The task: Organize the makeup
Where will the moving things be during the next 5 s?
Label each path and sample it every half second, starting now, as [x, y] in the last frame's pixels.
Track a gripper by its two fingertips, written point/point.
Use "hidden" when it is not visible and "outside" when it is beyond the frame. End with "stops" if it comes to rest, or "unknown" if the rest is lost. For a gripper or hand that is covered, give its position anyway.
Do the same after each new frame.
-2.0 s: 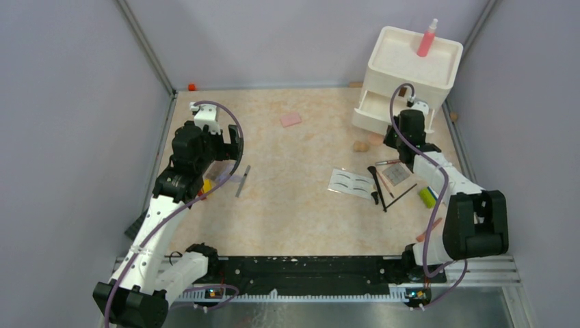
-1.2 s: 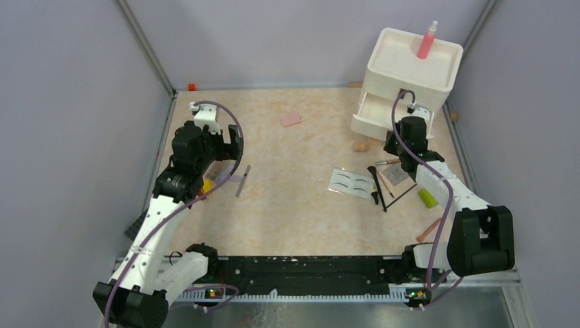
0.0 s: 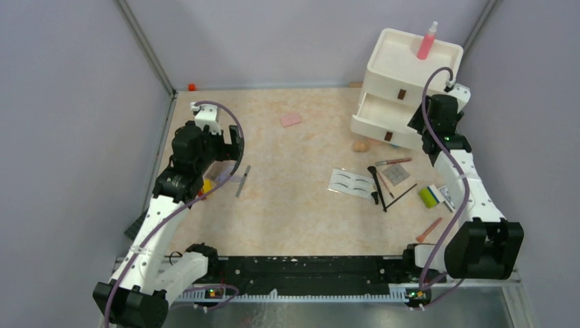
white drawer organizer: [407, 87] [407, 87] [407, 87] [394, 86] [370, 87] [346, 88] stops
pink spray bottle: [427, 42] [427, 42] [427, 42] [414, 40] [382, 39] [353, 37] stops
robot's left gripper: [215, 137]/[242, 140] [215, 137]/[242, 140] [216, 137]/[243, 140] [216, 137]/[243, 140] [216, 137]/[243, 140] [217, 138]/[244, 140] [217, 138]/[244, 140] [231, 138]/[255, 141] [280, 85]/[303, 88] [293, 61]/[315, 62] [306, 61]/[308, 61]
robot's right gripper: [419, 119]/[436, 127] [430, 127]/[443, 133] [427, 124]/[427, 124] [417, 122]/[417, 122] [393, 116]/[394, 116] [370, 112]/[377, 112] [365, 115]/[375, 115] [364, 118]/[374, 119] stops

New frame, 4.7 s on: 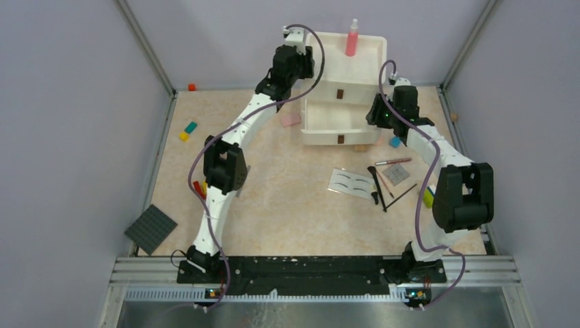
pink spray bottle: [352, 39] [356, 40] [361, 42] [359, 43] [358, 44] [358, 45] [359, 45] [361, 46] stops
robot's right gripper: [367, 117]/[377, 118] [367, 121]/[375, 123] [362, 125]/[371, 127] [361, 127]/[370, 129] [361, 130]/[368, 132] [365, 133]/[366, 133] [361, 136]/[362, 136] [365, 137]/[365, 138] [370, 138]/[371, 138] [374, 137]/[375, 137] [377, 136]/[377, 136]

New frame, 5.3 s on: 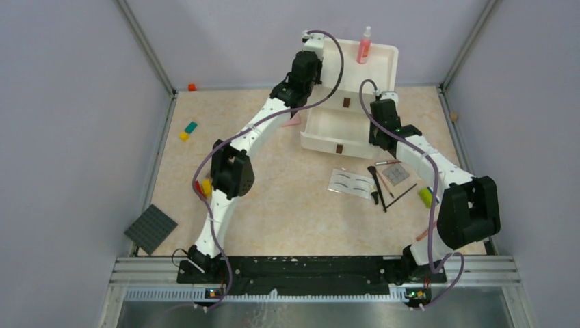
robot's right gripper: [377, 136]/[378, 136] [371, 126]/[384, 127] [341, 146]/[352, 146] [330, 153]/[345, 154] [332, 146]/[345, 148] [334, 145]/[335, 145] [332, 145]/[334, 145] [334, 148]/[335, 148] [334, 150]/[334, 150] [331, 151]/[332, 151] [329, 152]/[338, 152]

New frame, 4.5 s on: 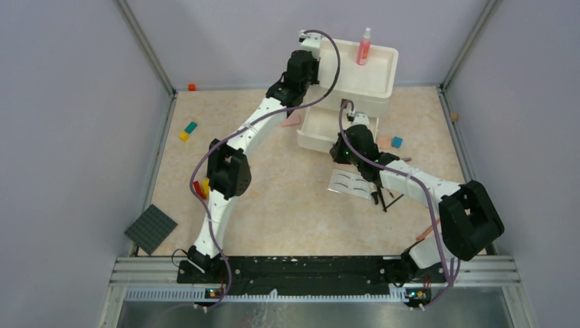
pink rectangular compact: [290, 120] [290, 120] [290, 120] [290, 120] [290, 120] [290, 120] [290, 120] [284, 127] [281, 136] hidden hidden
robot's left gripper: [312, 67]/[314, 68] [312, 68]/[315, 68] [301, 68]/[319, 72] [264, 72]/[286, 71] [275, 99]/[292, 101] [283, 108]/[300, 112] [285, 113]/[297, 117] [276, 120]/[285, 123] [263, 129]/[279, 132] [268, 137]/[288, 140] [272, 142]/[289, 146]
robot's right gripper: [331, 151]/[332, 151] [329, 152]/[338, 152] [330, 146]/[342, 147] [337, 146]/[349, 146] [342, 153]/[355, 153] [344, 156]/[357, 156] [344, 159]/[357, 159] [344, 162]/[358, 162] stops

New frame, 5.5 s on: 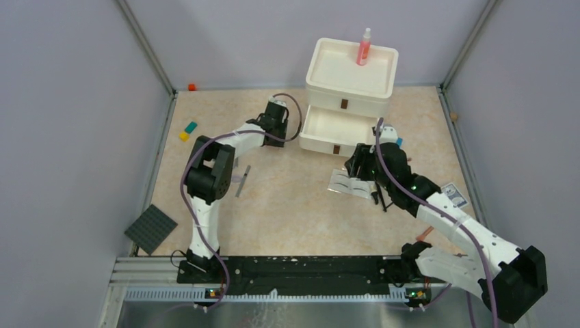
robot's left gripper: [267, 141]/[279, 143] [276, 116]/[290, 118] [307, 122]/[321, 126] [310, 111]/[331, 115] [245, 119]/[269, 117] [208, 156]/[229, 149] [211, 163]/[231, 157] [228, 144]/[250, 140] [245, 148]/[267, 148] [240, 136]/[265, 140] [231, 139]/[257, 144]
robot's right gripper: [346, 162]/[360, 163] [360, 157]/[373, 159] [369, 157]/[383, 159] [370, 160]/[384, 162] [369, 161]/[382, 163] [363, 164]/[377, 165] [362, 165]/[375, 166] [374, 171]/[388, 173] [391, 173]/[404, 179] [390, 169]/[408, 183] [390, 166]/[406, 180]

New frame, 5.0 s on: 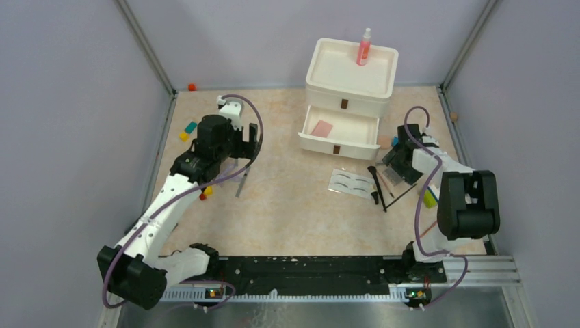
gray square palette: [396, 174] [396, 174] [407, 163] [384, 134] [365, 126] [358, 129] [356, 134] stops
robot's right gripper: [390, 166]/[406, 180] [393, 166]/[407, 177] [405, 154]/[419, 165] [382, 122]/[399, 128] [351, 113]/[368, 115] [350, 118]/[370, 120] [357, 113]/[379, 116] [385, 125]/[407, 134] [401, 141]/[420, 158] [403, 160]/[422, 176] [397, 174]/[415, 190]

